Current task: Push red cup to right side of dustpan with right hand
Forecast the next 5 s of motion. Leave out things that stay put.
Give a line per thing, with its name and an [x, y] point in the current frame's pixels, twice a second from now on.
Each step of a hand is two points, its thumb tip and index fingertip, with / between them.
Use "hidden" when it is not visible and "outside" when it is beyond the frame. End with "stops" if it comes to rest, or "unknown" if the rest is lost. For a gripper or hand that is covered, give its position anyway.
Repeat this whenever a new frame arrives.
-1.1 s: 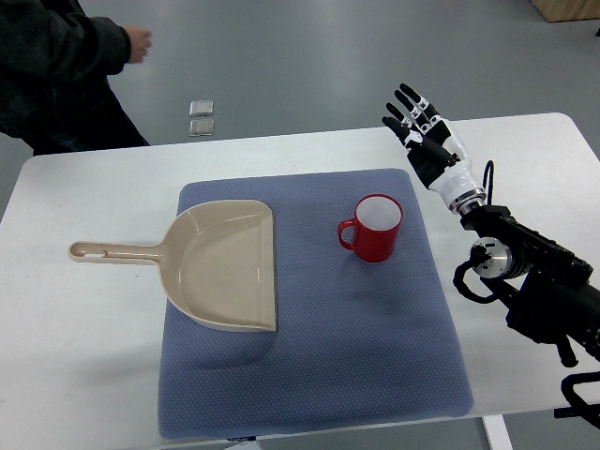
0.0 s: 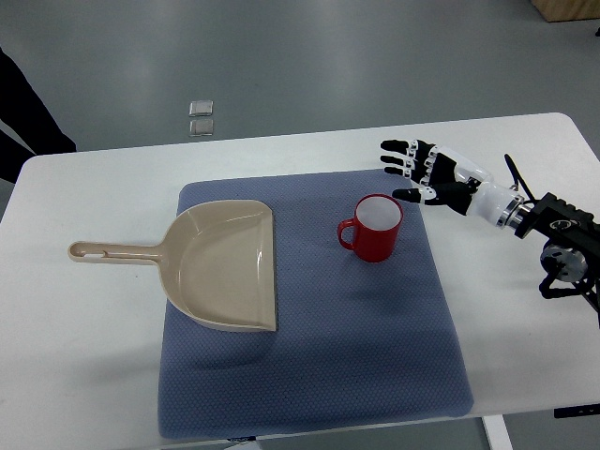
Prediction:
red cup: [374, 228] [374, 228] [374, 228] [371, 230] [363, 234] [333, 245] [298, 260] stops
right robot hand: [394, 194]/[385, 170] [395, 229]/[380, 192] [386, 238]/[371, 189] [366, 246]/[353, 196] [352, 249]/[339, 200] [320, 262]/[307, 212] [284, 278]/[270, 227] [284, 273]/[270, 221] [283, 267]/[271, 216] [318, 229]/[303, 192] [371, 185]/[348, 156]

